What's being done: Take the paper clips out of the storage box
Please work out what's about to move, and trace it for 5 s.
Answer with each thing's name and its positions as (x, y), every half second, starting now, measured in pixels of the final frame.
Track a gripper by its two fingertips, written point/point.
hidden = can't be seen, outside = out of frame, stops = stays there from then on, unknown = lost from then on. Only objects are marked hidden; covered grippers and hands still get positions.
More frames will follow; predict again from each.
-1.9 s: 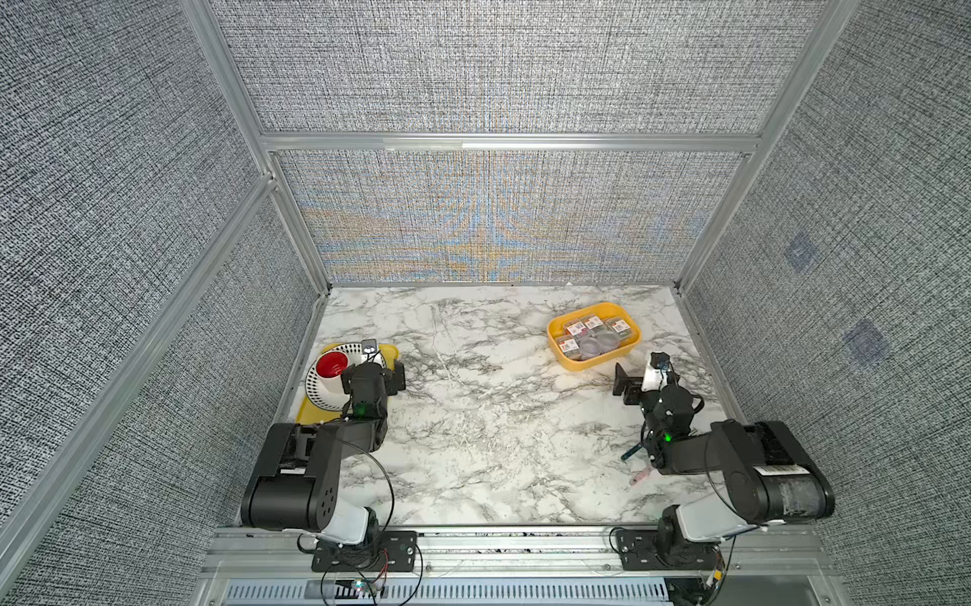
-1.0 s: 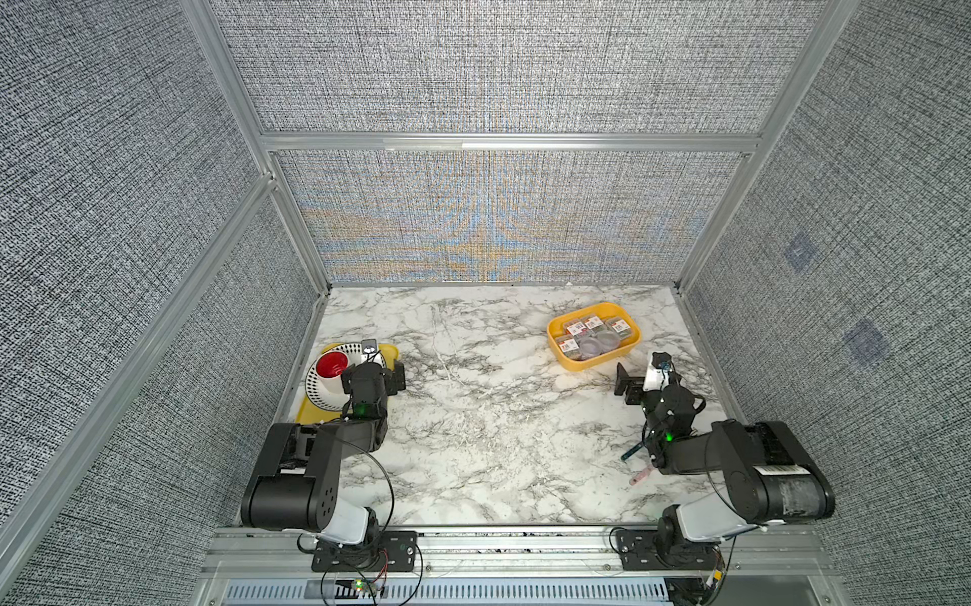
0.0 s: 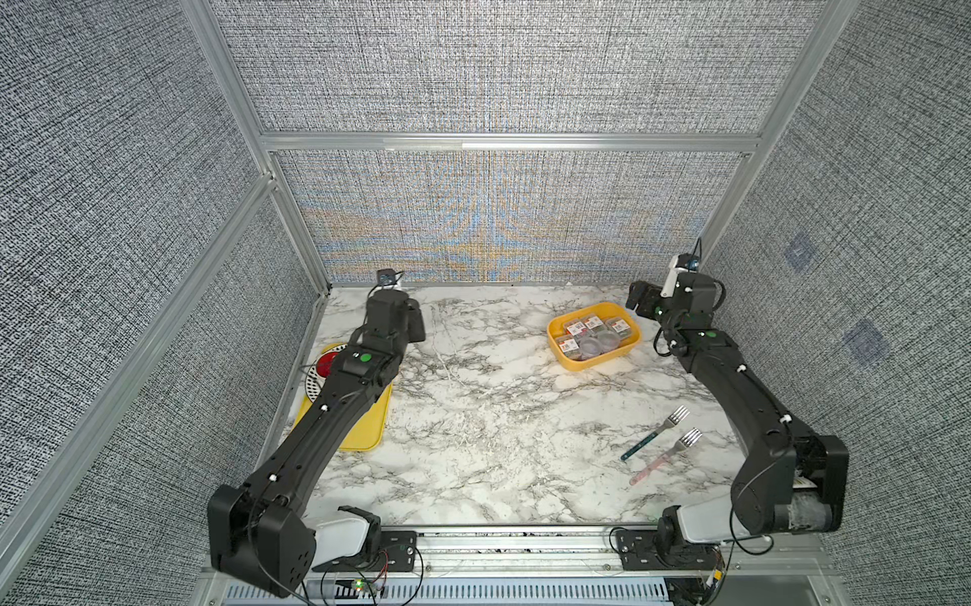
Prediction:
yellow storage box: (593, 335) (593, 335) (593, 335) (593, 335) (596, 341) (566, 343) (522, 362) (506, 377) stops
round paper clip tub: (607, 341) (607, 341) (607, 341) (607, 341) (608, 348) (574, 353) (531, 373) (517, 390) stops
round paper clip tub: (589, 347) (589, 347) (589, 347) (589, 347) (589, 351) (556, 350) (510, 371) (494, 388) stops
rectangular paper clip case: (619, 329) (619, 329) (619, 329) (619, 329) (625, 338) (594, 348) (553, 367) (540, 382) stops
rectangular paper clip case: (569, 347) (569, 347) (569, 347) (569, 347) (570, 350) (539, 345) (492, 363) (475, 381) stops
rectangular paper clip case: (578, 330) (578, 330) (578, 330) (578, 330) (581, 335) (555, 334) (512, 351) (497, 367) stops
rectangular paper clip case: (596, 326) (596, 326) (596, 326) (596, 326) (599, 332) (572, 335) (532, 353) (518, 368) (516, 371) hidden hidden
robot's left gripper: (395, 312)/(415, 309) (525, 331)/(543, 330) (548, 343)/(564, 339) (547, 342)/(557, 340) (553, 340)/(556, 339) (538, 339)/(541, 339) (473, 353)/(475, 353) (457, 374)/(460, 373) (454, 367)/(467, 366) (426, 343)/(446, 341) (387, 368)/(408, 365)
robot's right gripper: (631, 285)/(666, 295) (630, 330)/(662, 348) (634, 344)/(667, 362) (630, 345)/(662, 362) (629, 346)/(660, 362) (632, 338)/(662, 354) (610, 342)/(639, 353) (566, 359)/(596, 366) (547, 363)/(579, 368) (523, 360)/(556, 360) (508, 360)/(538, 360)

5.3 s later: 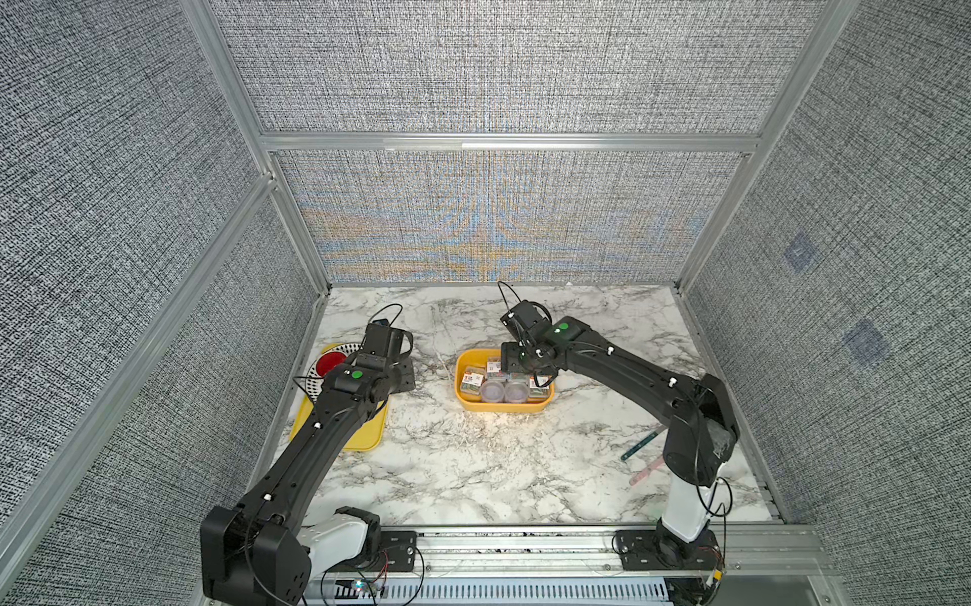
round paper clip tub: (514, 392) (514, 392) (514, 392) (514, 392) (514, 392) (514, 392) (515, 388) (515, 375) (510, 373) hidden hidden
robot's left gripper: (387, 375)/(407, 372) (386, 376)/(407, 373) (386, 376)/(406, 373) (386, 376)/(406, 373) (386, 375)/(406, 373) (386, 375)/(406, 372) (386, 375)/(406, 372) (385, 375)/(406, 372) (366, 379)/(388, 375) (324, 393)/(349, 385) (306, 404)/(330, 393)
robot's right gripper: (505, 363)/(535, 363) (504, 360)/(533, 368) (509, 366)/(535, 379) (508, 378)/(534, 391) (506, 381)/(532, 395) (508, 383)/(531, 396) (509, 382)/(529, 393) (508, 357)/(530, 369) (495, 368)/(521, 372) (428, 407)/(453, 398) (411, 424)/(434, 415)

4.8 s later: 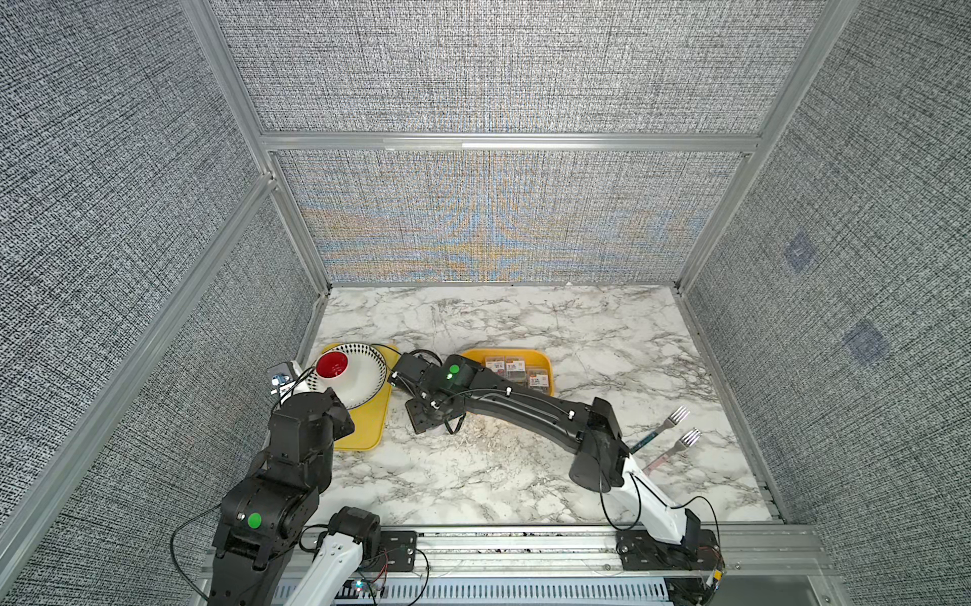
robot's left gripper: (308, 400)/(333, 390) (303, 408)/(328, 397) (305, 412)/(329, 401) (304, 411)/(328, 401) (305, 400)/(329, 389) (377, 383)/(393, 378) (446, 369)/(461, 368) (481, 374)/(501, 377) (477, 381)/(510, 387) stops
robot's right gripper: (418, 420)/(442, 409) (403, 431)/(427, 423) (401, 436)/(425, 430) (394, 433)/(428, 424) (431, 387)/(469, 382) (508, 383)/(543, 382) (567, 373)/(602, 379) (578, 377)/(612, 384) (584, 381)/(618, 388) stops

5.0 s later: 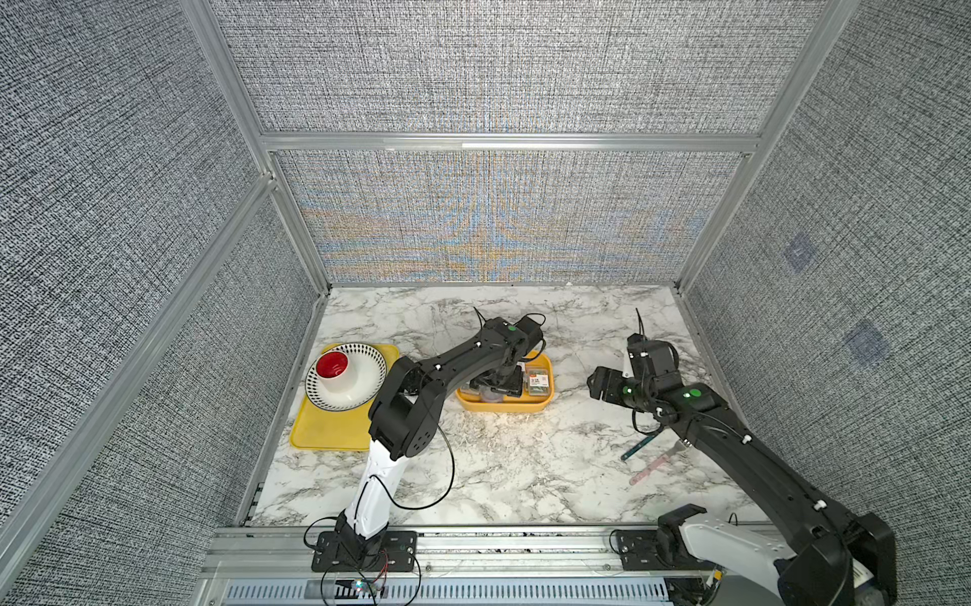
round paper clip tub: (492, 391) (493, 391) (496, 391) (498, 391) hidden hidden hidden hidden (407, 489) stops
robot's left gripper: (479, 388)/(508, 394) (482, 390)/(507, 395) (486, 390)/(510, 395) (488, 384)/(511, 389) (445, 375)/(472, 380) (381, 463)/(410, 464) (392, 488)/(420, 486) (395, 492)/(422, 488) stops
robot's right gripper: (589, 380)/(622, 389) (588, 382)/(621, 390) (592, 382)/(625, 391) (592, 382)/(624, 391) (589, 378)/(620, 387) (582, 385)/(611, 396) (577, 389)/(606, 399) stops

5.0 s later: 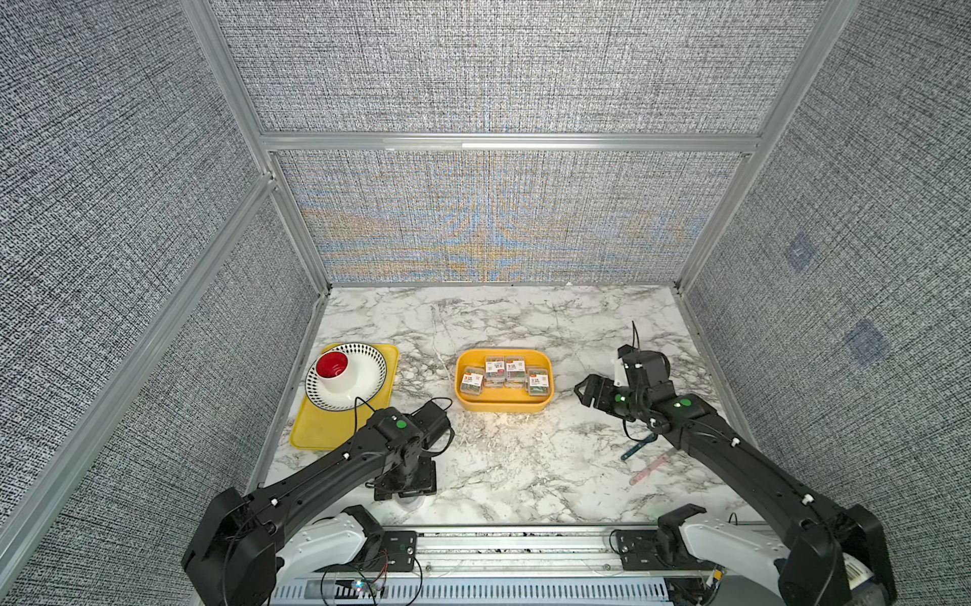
robot's left gripper: (392, 496)/(426, 493) (393, 491)/(429, 487) (414, 420)/(448, 422) (411, 381)/(441, 384) (399, 384)/(428, 386) stops
robot's right gripper: (575, 389)/(603, 399) (573, 384)/(602, 394) (575, 370)/(605, 378) (566, 378)/(594, 383) (521, 366)/(545, 366) (513, 370)/(535, 369) (521, 382)/(547, 382) (523, 383)/(551, 384) stops

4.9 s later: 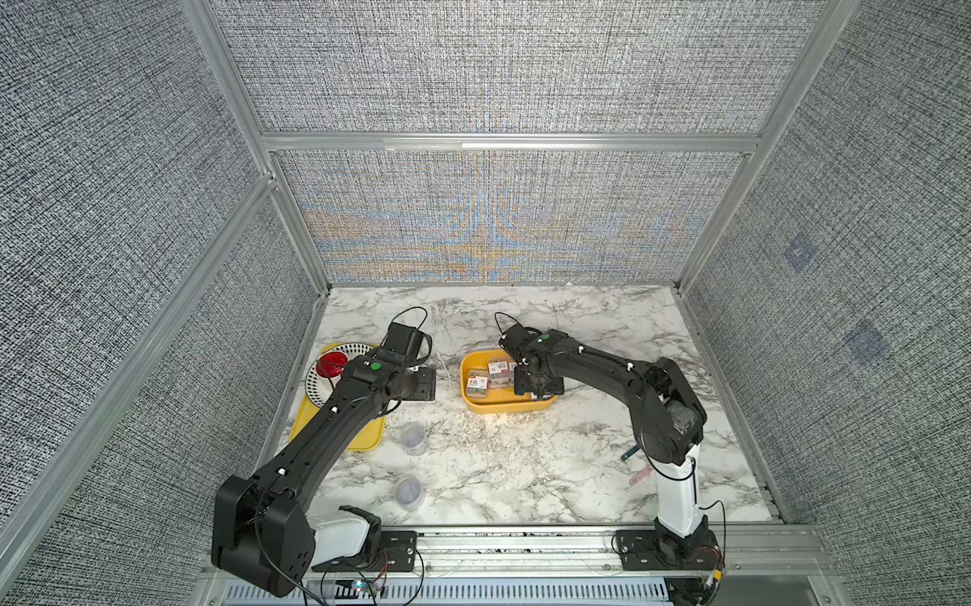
rectangular paper clip case: (539, 391) (537, 391) (537, 391) (537, 392) (537, 392) (536, 388) (532, 377) (513, 385) (481, 418) (473, 441) (472, 451)
robot's left gripper: (403, 385)/(431, 386) (403, 385)/(431, 385) (402, 384)/(430, 385) (402, 384)/(430, 385) (401, 384)/(430, 384) (401, 384)/(429, 384) (401, 384)/(429, 384) (396, 381)/(425, 381) (365, 378)/(396, 373) (331, 381)/(364, 369) (328, 380)/(361, 367)
robot's right gripper: (526, 388)/(554, 388) (530, 387)/(550, 387) (531, 354)/(549, 352) (518, 382)/(551, 377) (520, 390)/(553, 387) (524, 390)/(546, 388) (525, 362)/(546, 360) (506, 360)/(526, 351) (467, 425)/(479, 406) (467, 446)/(475, 426) (466, 461)/(474, 434)

